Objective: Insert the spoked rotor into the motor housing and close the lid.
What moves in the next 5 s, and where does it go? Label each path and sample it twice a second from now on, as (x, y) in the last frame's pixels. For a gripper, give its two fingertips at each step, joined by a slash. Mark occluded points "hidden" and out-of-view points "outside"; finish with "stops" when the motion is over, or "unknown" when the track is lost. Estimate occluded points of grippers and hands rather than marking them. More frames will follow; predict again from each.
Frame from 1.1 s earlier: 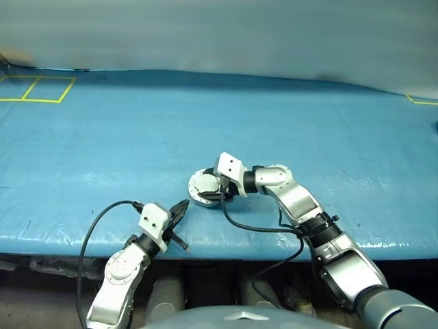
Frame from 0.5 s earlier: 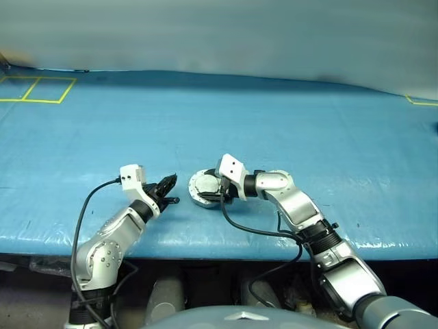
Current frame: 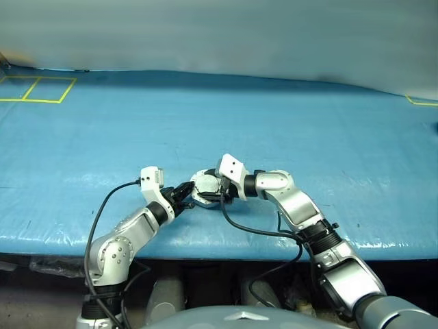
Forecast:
round silver motor housing: (207, 188) (210, 188) (212, 188) (212, 188) (212, 188) (212, 188) (211, 187) (213, 182) (214, 174) (190, 175) (174, 174)
left gripper: (194, 182)/(192, 194) (197, 182)/(195, 193) (198, 180)/(196, 193) (199, 180)/(196, 192) (199, 179)/(196, 192) (199, 179)/(196, 191) (195, 177)/(193, 189) (184, 172)/(182, 183) (173, 168)/(172, 178) (177, 160)/(175, 174) (179, 154)/(177, 170)
right gripper: (198, 194)/(204, 173) (199, 195)/(207, 171) (222, 197)/(232, 171) (214, 184)/(229, 187) (216, 184)/(226, 190) (217, 184)/(223, 193) (219, 182)/(222, 193) (222, 178)/(224, 189) (225, 171)/(227, 182) (203, 172)/(206, 183) (190, 170)/(193, 182)

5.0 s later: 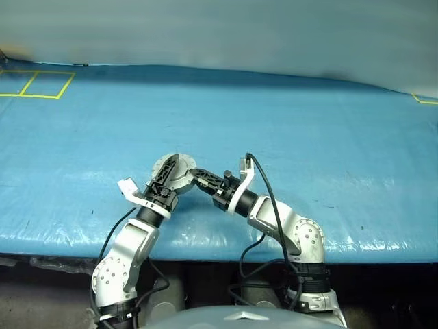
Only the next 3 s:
round silver motor housing: (174, 174) (177, 173) (169, 153) (164, 135) (154, 145) (157, 150) (158, 148)
left gripper: (179, 154)/(177, 170) (181, 156)/(179, 170) (174, 139)/(172, 152) (170, 124)/(168, 136) (162, 137)/(160, 149) (161, 185)/(155, 194) (140, 173)/(170, 182)
right gripper: (190, 170)/(193, 182) (200, 167)/(207, 178) (205, 180)/(222, 176) (209, 193)/(233, 175) (205, 196)/(229, 179) (200, 200)/(222, 182) (209, 198)/(232, 182)

